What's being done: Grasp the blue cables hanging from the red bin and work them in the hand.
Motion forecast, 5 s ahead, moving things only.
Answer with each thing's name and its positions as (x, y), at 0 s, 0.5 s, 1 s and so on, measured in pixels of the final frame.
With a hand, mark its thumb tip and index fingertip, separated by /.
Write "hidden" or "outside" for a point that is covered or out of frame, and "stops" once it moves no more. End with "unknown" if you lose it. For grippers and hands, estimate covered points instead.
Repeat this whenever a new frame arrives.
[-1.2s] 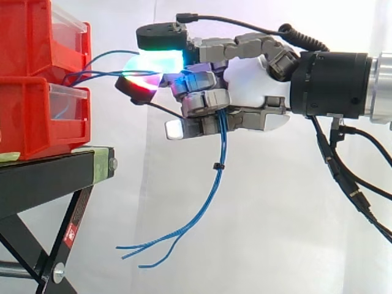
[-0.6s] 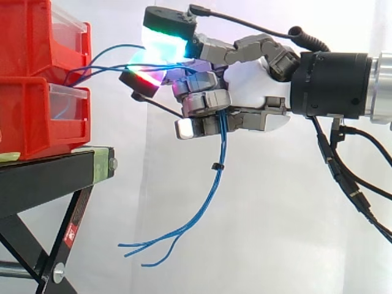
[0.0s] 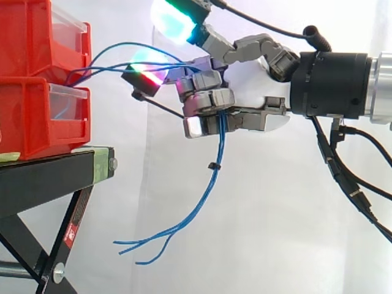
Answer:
blue cable bundle: (222, 116) (222, 116) (223, 116) (223, 116) (223, 117) (224, 118) (226, 121) (229, 127) (235, 137) (241, 147) (241, 147)
five-fingered robot hand: (159, 22)/(144, 55) (158, 24)/(146, 54) (155, 27)/(147, 54) (152, 35)/(146, 55) (150, 39)/(146, 56) (150, 41)/(146, 58) (149, 45)/(147, 61) (151, 53)/(149, 69) (153, 69)/(152, 83) (156, 85)/(156, 98) (157, 86)/(156, 99)

